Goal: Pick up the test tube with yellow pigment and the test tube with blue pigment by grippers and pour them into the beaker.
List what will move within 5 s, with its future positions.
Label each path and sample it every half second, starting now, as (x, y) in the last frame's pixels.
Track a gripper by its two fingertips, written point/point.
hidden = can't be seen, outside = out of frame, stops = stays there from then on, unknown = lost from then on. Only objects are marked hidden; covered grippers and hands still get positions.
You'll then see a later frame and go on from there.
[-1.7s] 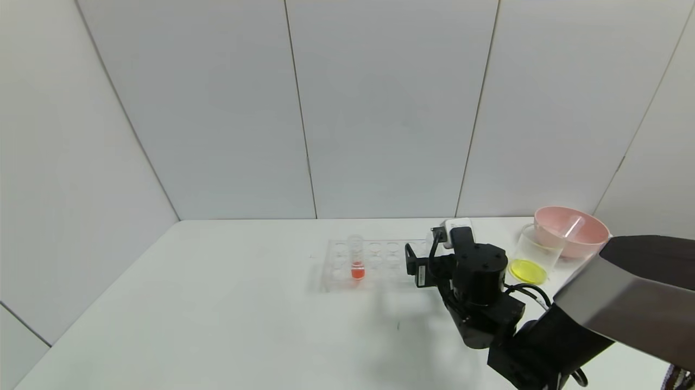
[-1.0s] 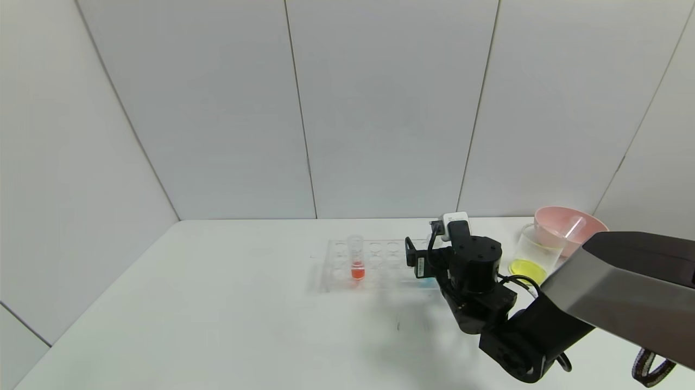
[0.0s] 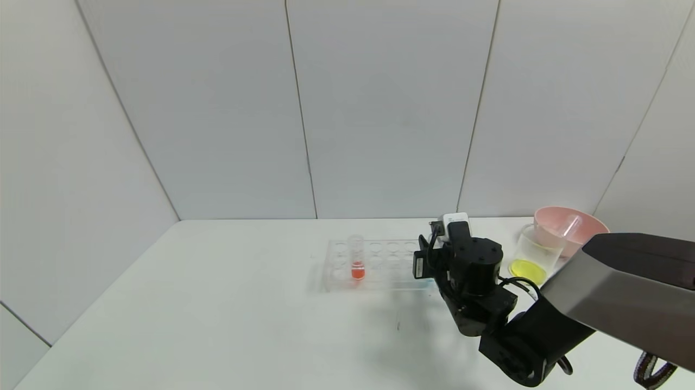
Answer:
test tube with blue pigment: (428, 261) hidden hidden hidden hidden (527, 247) (566, 234) (606, 220) (612, 212) stops
robot's right gripper: (425, 235)/(439, 234) (426, 230)/(440, 229) (430, 209)/(445, 207) (431, 203)/(447, 202) (442, 205)/(457, 201) (510, 229)/(520, 223) (581, 236)/(589, 226) (592, 215)/(597, 203) (585, 206)/(589, 195) (576, 210)/(579, 198) (577, 214)/(580, 202)

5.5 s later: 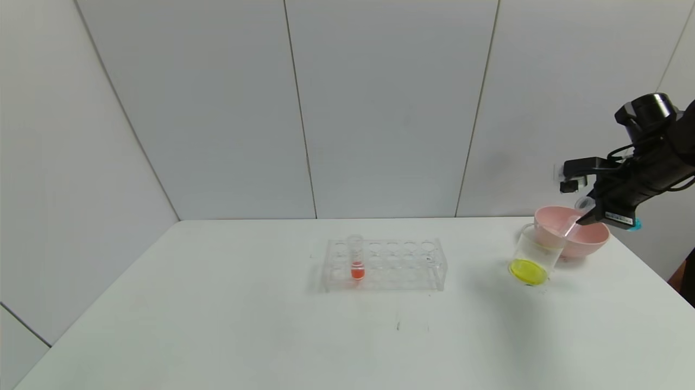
test tube with blue pigment: (608, 213) (603, 216) (602, 216) (601, 212) (605, 203) (609, 193) (606, 194) (592, 200) (557, 192) (540, 175) (550, 165)
robot's right gripper: (579, 219)/(580, 206) (573, 222)/(573, 209) (573, 224)/(572, 210) (574, 223)/(572, 209) (577, 215)/(573, 201) (582, 207)/(575, 193) (582, 211)/(575, 197) (569, 215)/(563, 201) (525, 200)/(528, 188) (507, 145)/(517, 141) (526, 140)/(537, 140)

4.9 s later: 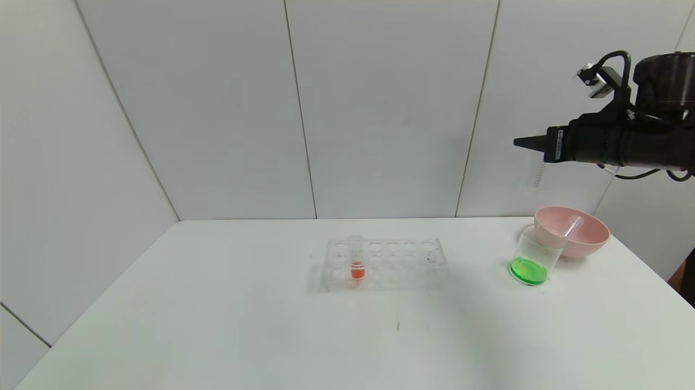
test tube with blue pigment: (538, 159) (582, 180) (618, 198) (597, 205) (580, 213) (571, 221) (565, 227) stops
robot's right gripper: (518, 138)/(529, 137) (558, 150)/(571, 148) (615, 170)/(628, 170) (601, 176)/(615, 176) (579, 182)/(592, 183) (567, 181)/(594, 184) (529, 172)/(564, 174) (484, 157)/(524, 157) (532, 131)/(583, 132) (663, 110)/outside outside

